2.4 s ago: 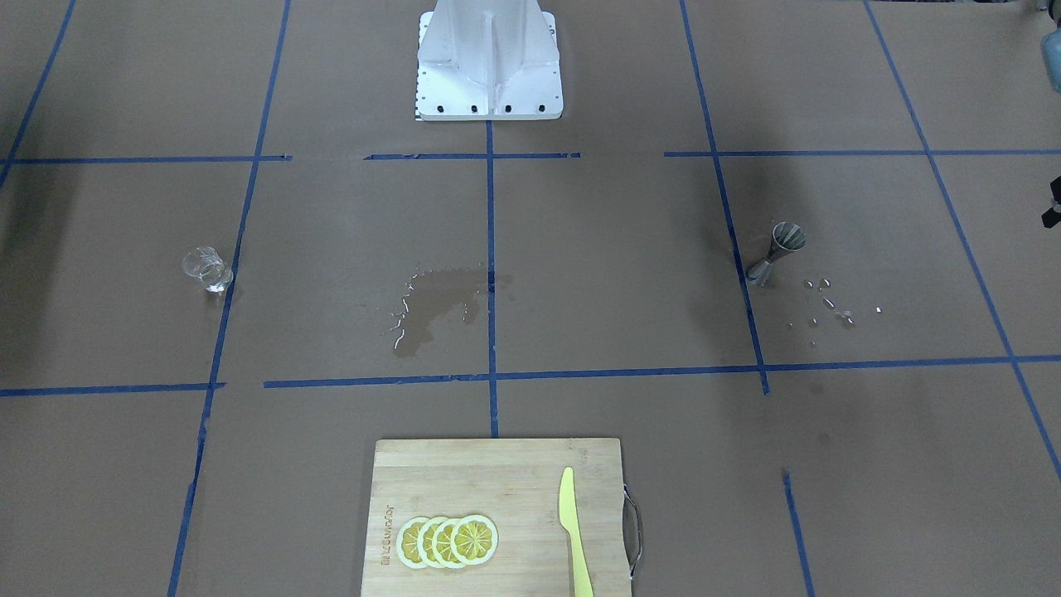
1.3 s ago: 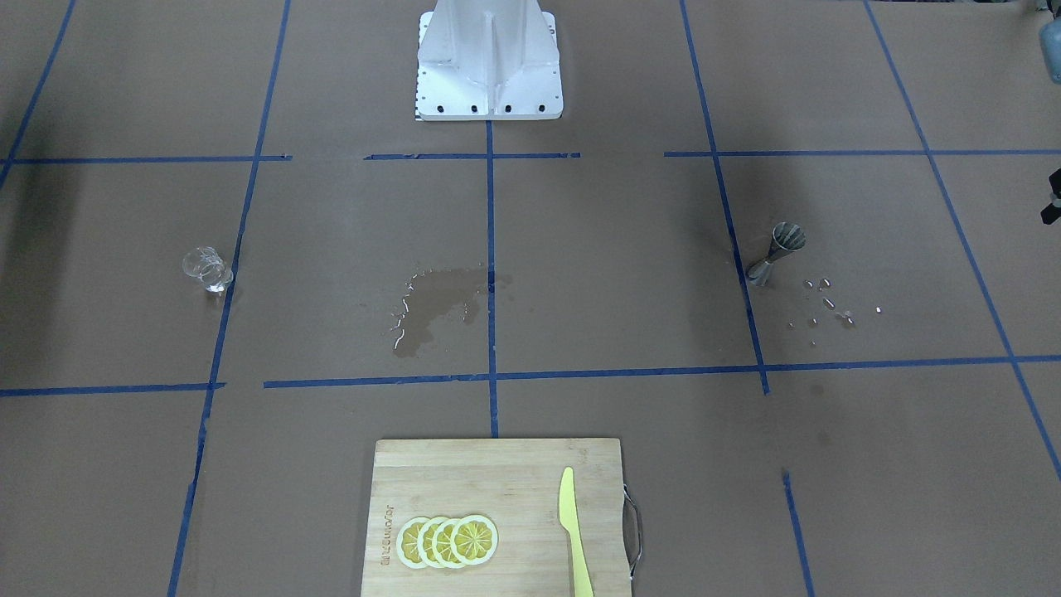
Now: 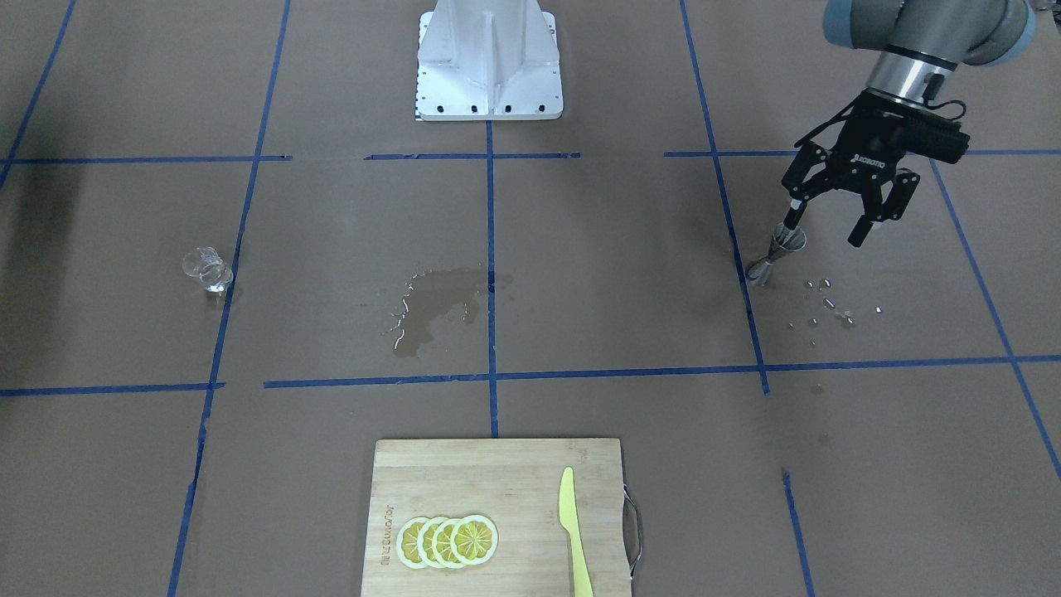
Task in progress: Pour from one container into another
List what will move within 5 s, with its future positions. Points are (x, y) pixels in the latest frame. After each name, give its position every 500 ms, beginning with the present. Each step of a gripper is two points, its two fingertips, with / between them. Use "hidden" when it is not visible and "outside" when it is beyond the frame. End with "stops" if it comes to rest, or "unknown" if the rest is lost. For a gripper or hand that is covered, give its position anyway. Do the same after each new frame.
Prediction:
robot's left gripper: (852, 245)/(792, 229) (852, 222)/(793, 216) (830, 212)/(772, 209) (830, 212)/(771, 211) (827, 219)/(769, 220) (820, 232)/(764, 234) (799, 244)/(744, 246) (800, 253)/(745, 257) (791, 261)/(740, 265) (789, 266)/(743, 267) (779, 269)/(752, 269)

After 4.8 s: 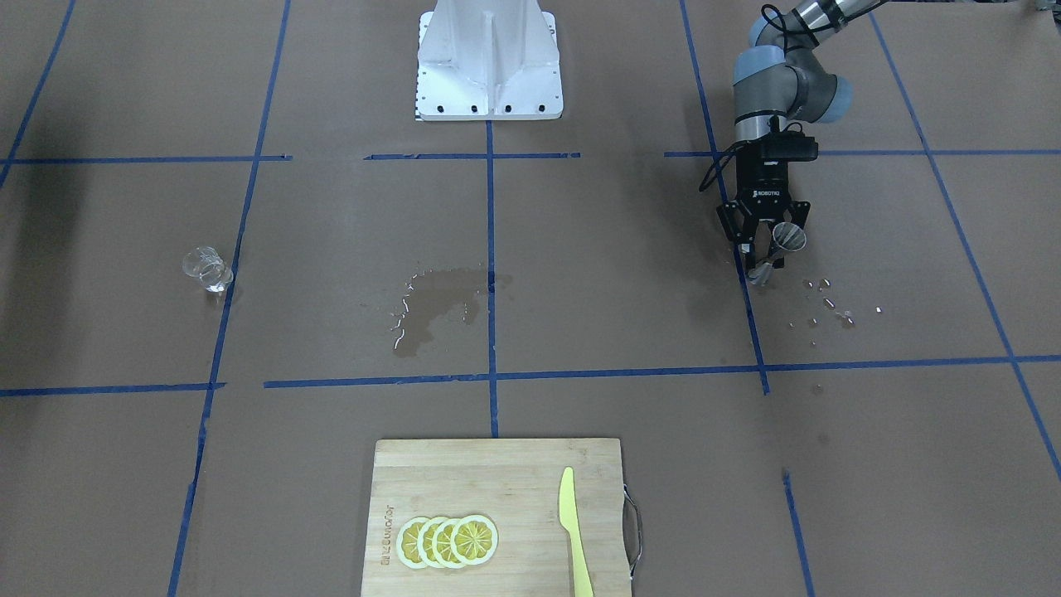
steel jigger: (776, 254) (774, 254) (733, 249) (686, 243) (639, 237) (614, 244) (590, 250) (577, 254) stops
robot's left gripper: (785, 266)/(745, 267) (779, 270)/(760, 270) (778, 268)/(765, 268) (745, 253)/(731, 252) (640, 257)/(626, 254) (600, 264)/(586, 261) (584, 272)/(570, 269) stops
robot's right gripper: outside outside outside outside (57, 214)/outside (154, 186)/(94, 208) (214, 195)/(154, 209) (212, 208)/(150, 213) (210, 210)/(147, 213) (234, 230)/(173, 231) (236, 240)/(175, 240)

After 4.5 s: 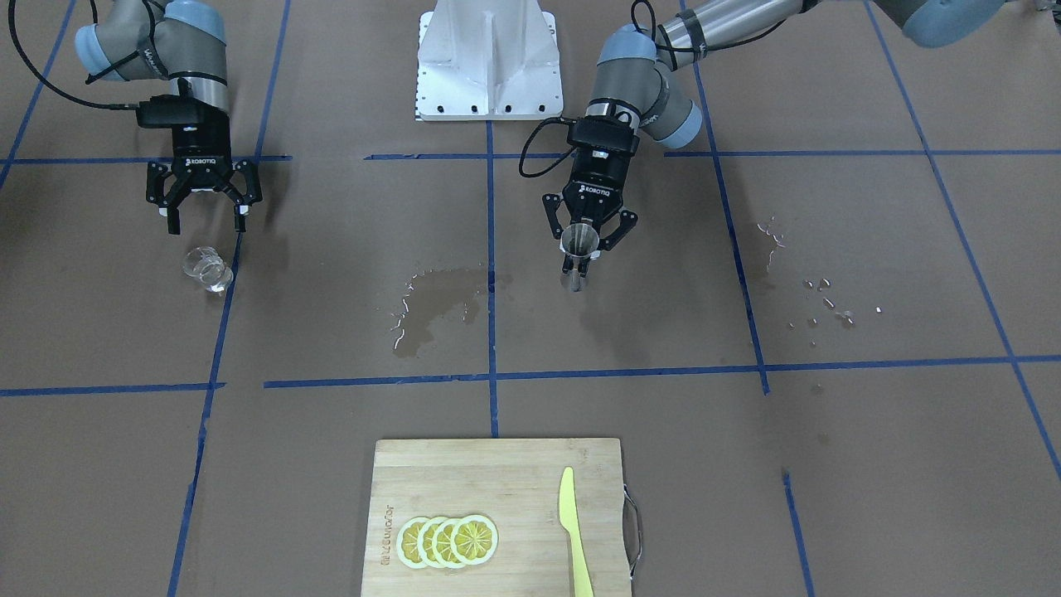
steel jigger: (577, 255) (578, 256) (578, 257) (578, 256) (577, 256) (576, 255) (574, 254) (571, 253) (560, 253) (543, 253) (529, 254)
small clear glass cup: (207, 269) (207, 269) (207, 269) (207, 269) (207, 269) (210, 268) (226, 264) (241, 260) (293, 249) (366, 235) (420, 223)
robot's left gripper: (582, 276)/(568, 273) (583, 277)/(569, 274) (583, 277)/(569, 274) (583, 276)/(569, 273) (582, 276)/(568, 273) (582, 276)/(568, 272) (582, 276)/(568, 272) (580, 275)/(566, 271) (561, 273)/(548, 269) (543, 273)/(530, 268) (532, 272)/(519, 268)
robot's right gripper: (235, 231)/(174, 232) (235, 240)/(174, 241) (231, 250)/(170, 249) (247, 264)/(187, 265) (242, 270)/(184, 272) (237, 274)/(186, 276) (230, 278)/(197, 280) (245, 273)/(210, 276) (320, 267)/(284, 273) (399, 249)/(360, 255) (445, 236)/(405, 242)

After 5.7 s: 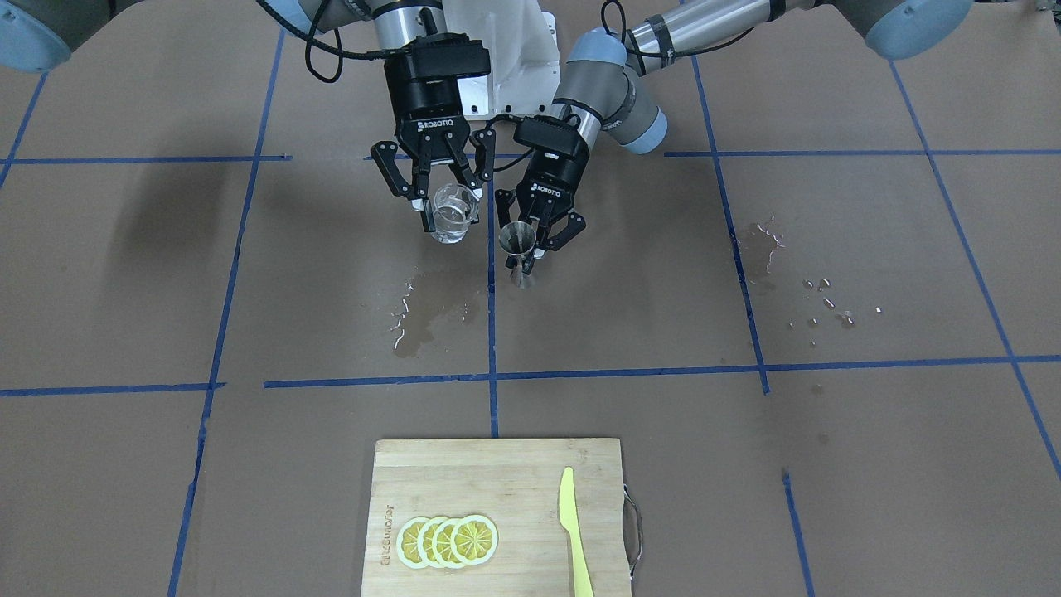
small clear glass cup: (451, 214) (459, 217) (468, 219) (476, 222) (477, 222) (477, 222) (478, 222) (480, 222) (481, 222) (484, 220) (489, 218)
robot's right gripper: (471, 226)/(434, 233) (483, 231)/(448, 237) (494, 238)/(461, 243) (486, 238)/(459, 242) (483, 238)/(459, 242) (483, 237)/(462, 240) (482, 237)/(464, 239) (481, 238)/(468, 240) (479, 238)/(470, 240) (479, 235)/(474, 236) (485, 234)/(481, 236)

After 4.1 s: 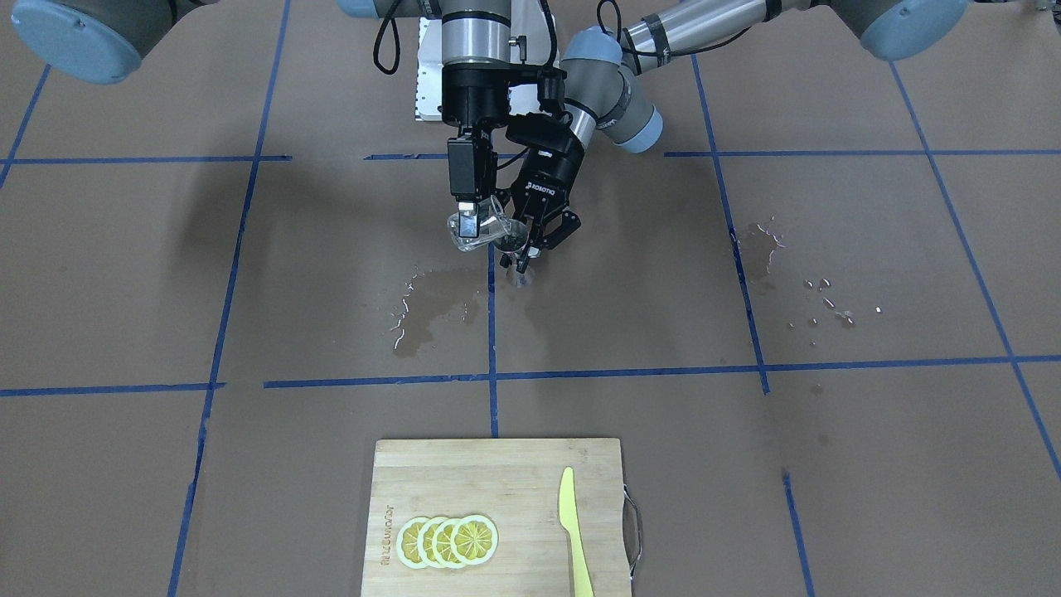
steel jigger: (517, 252) (517, 251) (517, 251) (518, 249) (524, 244) (530, 238) (591, 230) (685, 220) (777, 209) (793, 204) (791, 199)
small clear glass cup: (481, 222) (485, 220) (490, 218) (488, 216) (453, 216) (418, 217) (368, 219) (320, 221) (310, 225) stops
robot's left gripper: (519, 272)/(506, 267) (518, 271)/(506, 267) (518, 271)/(505, 266) (518, 270)/(505, 266) (517, 268)/(504, 264) (525, 262)/(512, 258) (568, 249)/(554, 244) (695, 244)/(681, 240) (790, 230)/(777, 227) (792, 214)/(779, 212) (793, 215)/(781, 212)
robot's right gripper: (478, 238)/(470, 240) (480, 234)/(475, 236) (485, 235)/(481, 236) (493, 226)/(487, 226) (493, 225)/(477, 225) (451, 231)/(419, 233) (383, 229)/(343, 230) (339, 237)/(297, 240) stops

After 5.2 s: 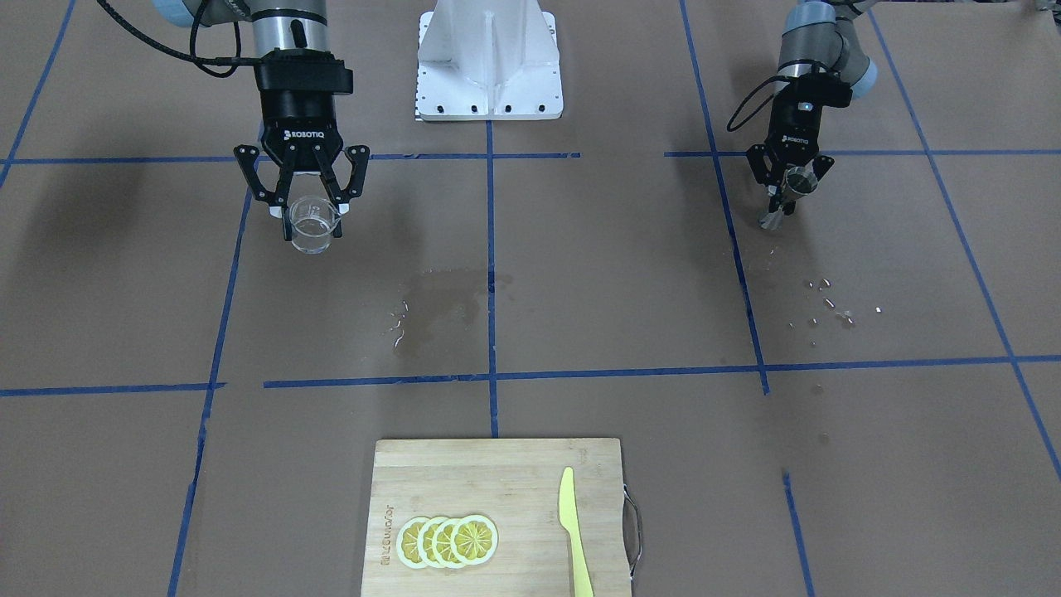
steel jigger: (789, 197) (780, 198) (770, 199) (760, 201) stops
robot's left gripper: (787, 215)/(775, 212) (777, 214)/(764, 212) (763, 214)/(751, 212) (762, 214)/(746, 211) (762, 214)/(743, 210) (765, 213)/(739, 208) (777, 210)/(724, 197) (774, 203)/(724, 186) (792, 191)/(743, 171) (830, 184)/(782, 163) (877, 196)/(827, 175)

